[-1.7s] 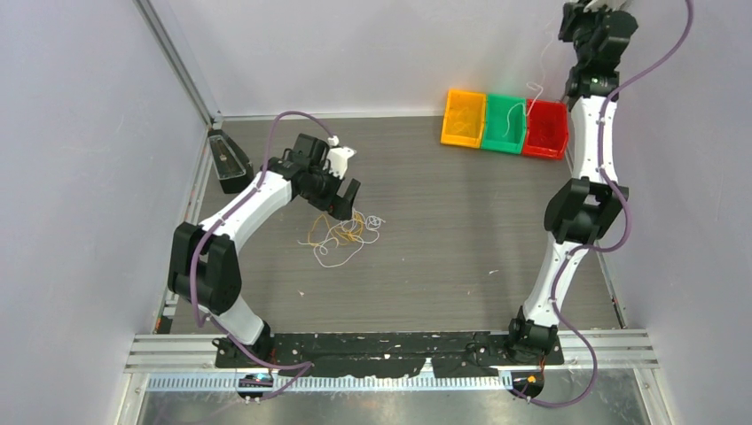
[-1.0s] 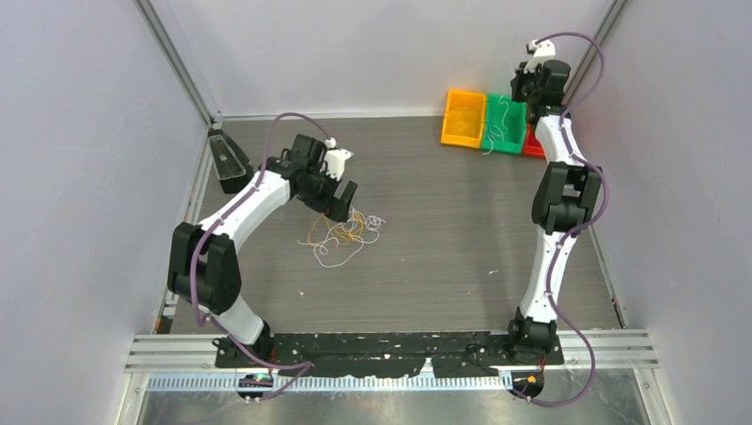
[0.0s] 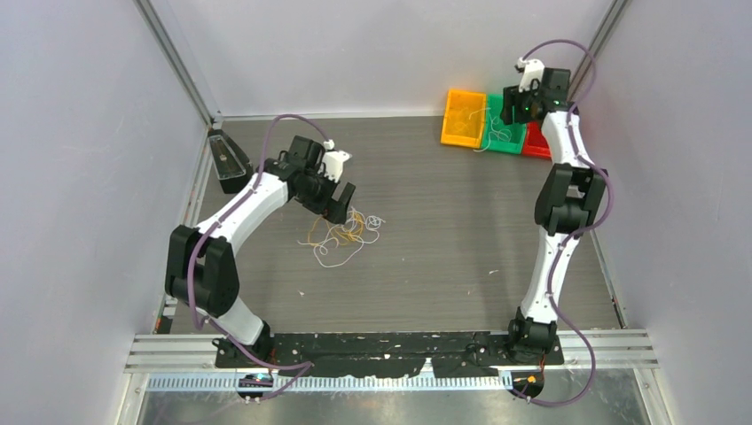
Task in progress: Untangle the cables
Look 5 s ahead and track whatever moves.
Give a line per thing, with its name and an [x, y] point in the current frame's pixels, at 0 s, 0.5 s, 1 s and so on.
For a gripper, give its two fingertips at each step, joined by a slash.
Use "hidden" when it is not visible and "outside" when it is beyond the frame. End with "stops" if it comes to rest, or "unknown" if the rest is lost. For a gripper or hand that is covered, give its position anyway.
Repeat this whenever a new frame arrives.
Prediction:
white cable: [493, 130] [493, 130] [493, 130] [493, 130] [495, 131] [522, 92] [545, 42] [533, 58] [517, 102] [512, 116] [507, 124]
robot's right gripper: [502, 117]/[521, 113] [500, 116]/[516, 114] [492, 130]/[511, 127] [489, 132]/[510, 124] [505, 135]/[506, 135] [531, 87]/[532, 86] [565, 9]/[567, 9] [543, 48]/[544, 47] [528, 87]/[530, 87] [520, 117]/[521, 117] [499, 133]/[507, 131]

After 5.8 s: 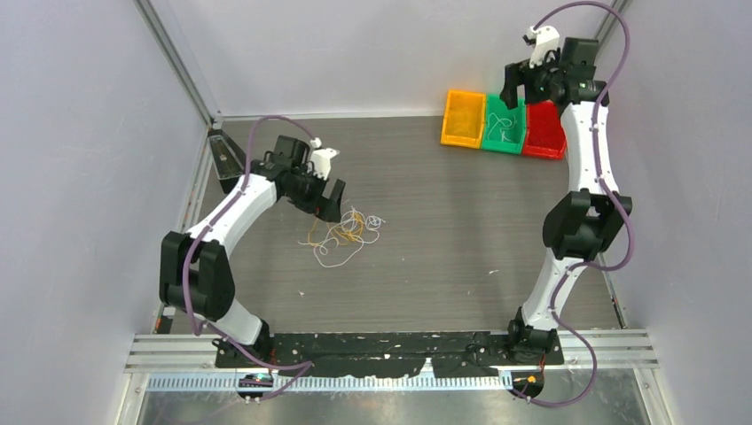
white cable: [350, 230] [350, 230] [350, 230] [366, 223] [388, 209] [379, 205] [332, 226] stops
robot's left gripper: [315, 207]/[340, 219] [313, 223]/[336, 227] [322, 228]/[343, 229] [343, 232]/[350, 233] [323, 225]/[325, 225] [317, 223]/[323, 224] [310, 230]/[318, 231] [336, 243]/[341, 244] [323, 239]/[329, 240] stops
robot's right gripper: [499, 98]/[528, 87] [395, 195]/[409, 187] [369, 226]/[381, 218] [390, 223]/[390, 223] [473, 189]/[474, 189] [540, 150]/[541, 150] [516, 157]/[524, 154] [395, 223]/[406, 214] [358, 220]/[370, 219] [345, 222]/[353, 224] [349, 222]/[363, 229]

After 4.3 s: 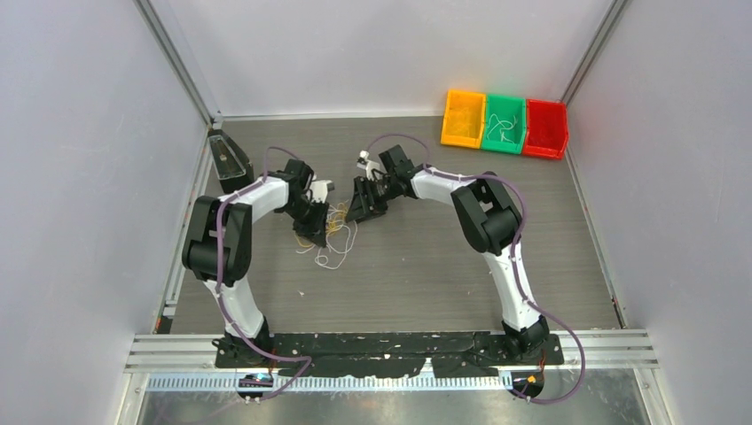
white cable: [333, 227] [332, 227] [331, 227] [332, 227] [333, 227] [333, 227] [334, 225] [341, 214] [354, 215] [372, 184] [390, 151]
white cable: [334, 242] [334, 242] [334, 242] [334, 242] [334, 242] [334, 242] [335, 242] [340, 241] [345, 241] [351, 238] [353, 234]
yellow cable: [325, 227] [325, 227] [325, 227] [325, 227] [325, 227] [325, 227] [327, 226] [335, 225] [347, 228] [355, 222] [356, 219]
robot's left gripper: [322, 244]/[326, 244] [322, 243]/[326, 244] [323, 244]/[327, 244] [323, 244]/[327, 244] [323, 244]/[328, 244] [323, 244]/[328, 244] [323, 244]/[329, 245] [300, 201]/[322, 211] [346, 174]/[359, 190] [348, 202]/[357, 209] [331, 187]/[349, 202]
robot's right gripper: [347, 221]/[356, 222] [349, 222]/[362, 228] [339, 223]/[349, 230] [355, 224]/[356, 225] [360, 210]/[366, 216] [347, 224]/[353, 229] [349, 222]/[350, 222] [360, 203]/[361, 203] [362, 196]/[362, 196] [372, 133]/[372, 133] [387, 106]/[387, 105]

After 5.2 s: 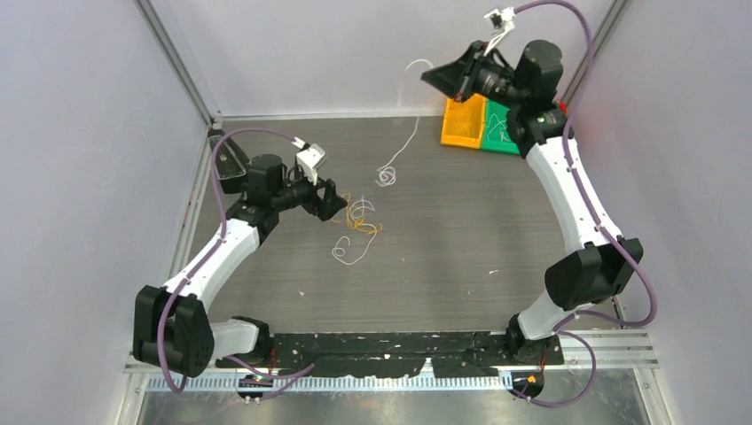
white cable: [399, 135] [487, 94] [503, 121] [503, 128] stops
robot's left gripper: [328, 185]/[347, 202] [327, 188]/[347, 203] [325, 191]/[345, 206] [323, 193]/[343, 208] [318, 195]/[340, 211] [315, 207]/[338, 219] [336, 218]/[352, 219] [346, 222]/[356, 221] [331, 214]/[345, 212] [326, 218]/[343, 214] [334, 214]/[335, 214]
robot's right gripper: [424, 76]/[425, 75] [513, 44]/[515, 44] [522, 73]/[523, 73] [515, 103]/[516, 103] [497, 127]/[506, 126] [501, 101]/[531, 93] [401, 200]/[417, 193] [370, 229]/[382, 224] [376, 229]/[380, 227] [378, 233]/[382, 232] [383, 232]/[384, 232]

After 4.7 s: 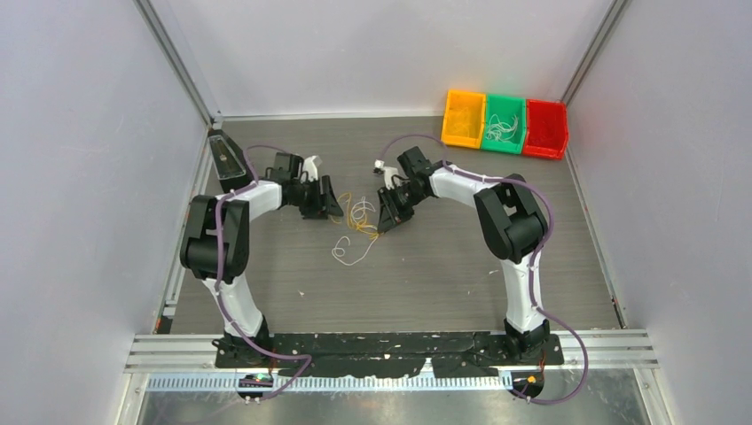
white cable: [356, 232] [369, 232] [407, 234] [409, 231] [386, 234] [380, 235] [380, 244] [388, 243] [379, 241] [373, 239] [369, 237]
yellow cable: [357, 218] [354, 215] [358, 215] [370, 195] [371, 181] [363, 162] [350, 129] [344, 122] [335, 132] [330, 134] [327, 133]
robot's left gripper: [329, 216]/[342, 213] [306, 202]/[307, 202] [255, 198]/[256, 198] [320, 159]/[321, 159] [352, 119]/[352, 120] [347, 97]/[348, 98] [262, 8]/[264, 10] [289, 36]/[290, 37] [296, 39]/[297, 40] [296, 39]/[297, 40] [293, 45]/[293, 46]
robot's right gripper: [379, 232]/[382, 231] [400, 229]/[400, 228] [441, 230]/[442, 230] [439, 220]/[452, 215] [396, 180]/[407, 147] [345, 189]/[350, 177] [374, 208]/[378, 202] [384, 209]/[394, 194] [370, 182]/[383, 156] [336, 184]/[346, 154] [330, 161]/[331, 157]

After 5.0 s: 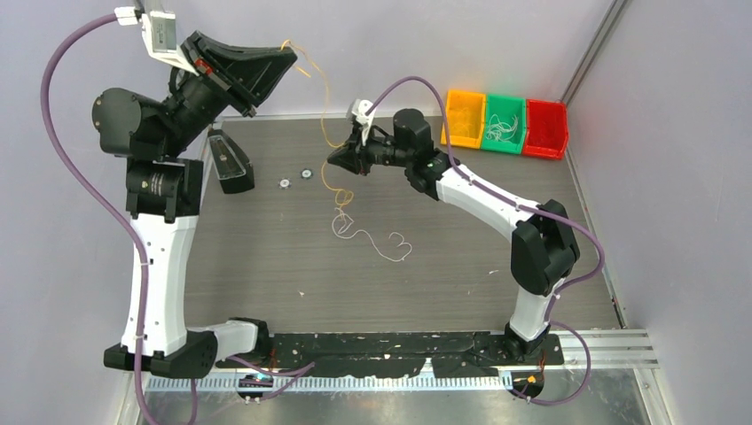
white cable: [369, 237] [386, 220] [404, 202] [397, 197] [401, 219] [387, 223] [380, 229] stops
yellow cable: [328, 134] [348, 130] [369, 127] [384, 133] [391, 152] [396, 134] [432, 88] [435, 100] [448, 91] [468, 86] [467, 102]
robot's left gripper: [293, 48]/[293, 49] [279, 58]/[280, 59] [298, 180]/[299, 179] [325, 195]/[346, 203] [370, 148]/[385, 180] [396, 194]/[396, 196] [365, 197]/[378, 210] [347, 188]/[365, 209] [337, 189]/[357, 209] [331, 192]/[352, 211] [329, 191]/[351, 208]
robot's right gripper: [330, 159]/[331, 155] [339, 142]/[339, 141] [390, 76]/[391, 75] [395, 70]/[396, 70] [387, 93]/[387, 93] [391, 80]/[391, 79] [428, 40]/[428, 39] [450, 37]/[451, 37] [457, 46]/[458, 45] [477, 47]/[478, 47] [471, 64]/[472, 64]

